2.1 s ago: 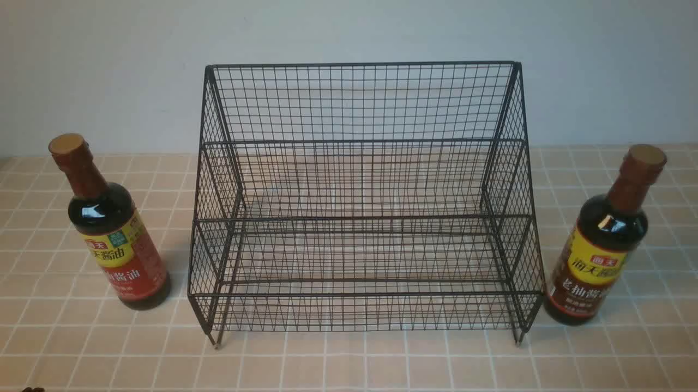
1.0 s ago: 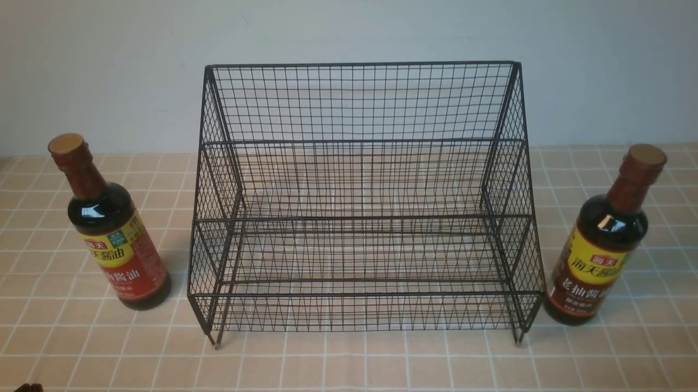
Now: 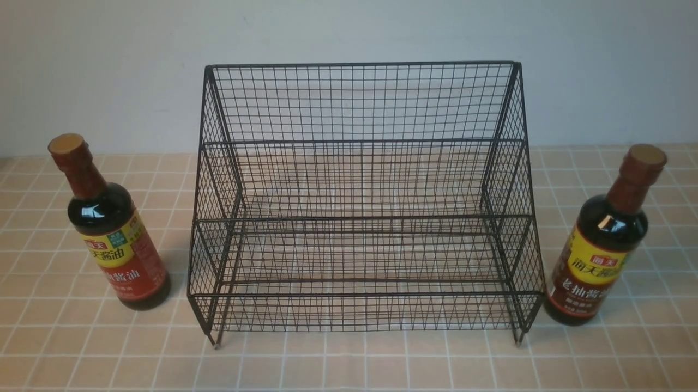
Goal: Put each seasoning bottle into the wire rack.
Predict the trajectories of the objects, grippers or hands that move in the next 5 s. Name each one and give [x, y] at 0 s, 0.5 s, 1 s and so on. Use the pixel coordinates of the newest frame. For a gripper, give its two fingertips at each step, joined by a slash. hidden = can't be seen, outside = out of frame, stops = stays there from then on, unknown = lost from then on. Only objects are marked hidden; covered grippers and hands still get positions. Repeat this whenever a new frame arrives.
soy sauce bottle with red label: [115, 231] [115, 231] [114, 231] [99, 216] [78, 135] [204, 79] [246, 133] [252, 153] [258, 173] [262, 185] [262, 185]
robot's left gripper: outside [18, 135]/[69, 137] [60, 144]/[119, 139] [84, 151]/[110, 149] outside outside [260, 29]/[286, 35] [284, 99]/[307, 105] [279, 99]/[311, 108] [237, 39]/[279, 50] [122, 70]/[123, 70]

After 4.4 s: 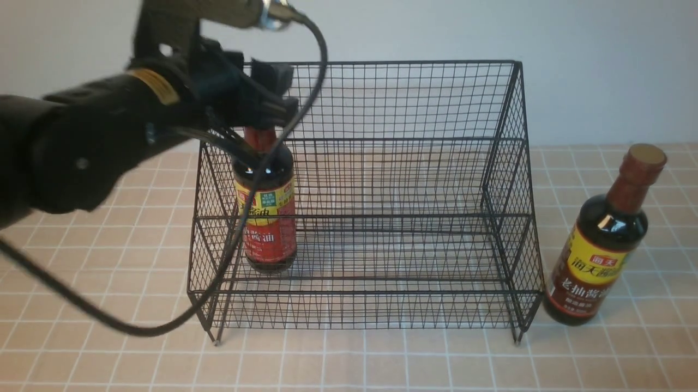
robot's left gripper: [252, 58]/[293, 69] [162, 67]/[166, 68] [29, 127]/[29, 127] [4, 219]/[4, 219] outside outside stops
robot's right gripper: outside outside outside outside outside outside outside outside outside outside [619, 175]/[685, 172]

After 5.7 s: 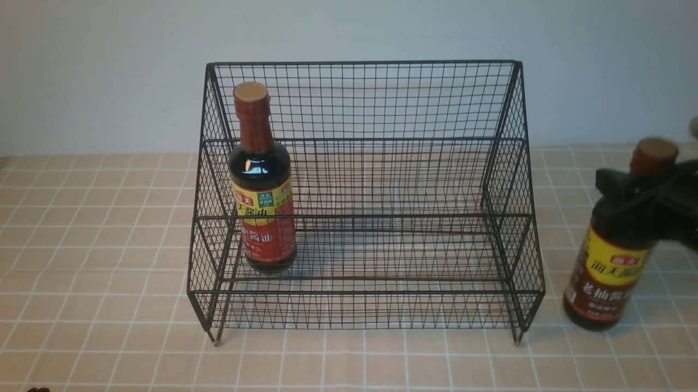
soy sauce bottle with brown label: [618, 243] [553, 173] [488, 103] [466, 126] [456, 172] [452, 190] stops
robot's right gripper: [609, 178]/[638, 172] outside outside [425, 73]/[450, 64] [419, 133]/[441, 123] [431, 97]/[477, 77] [686, 35]/outside outside outside outside outside

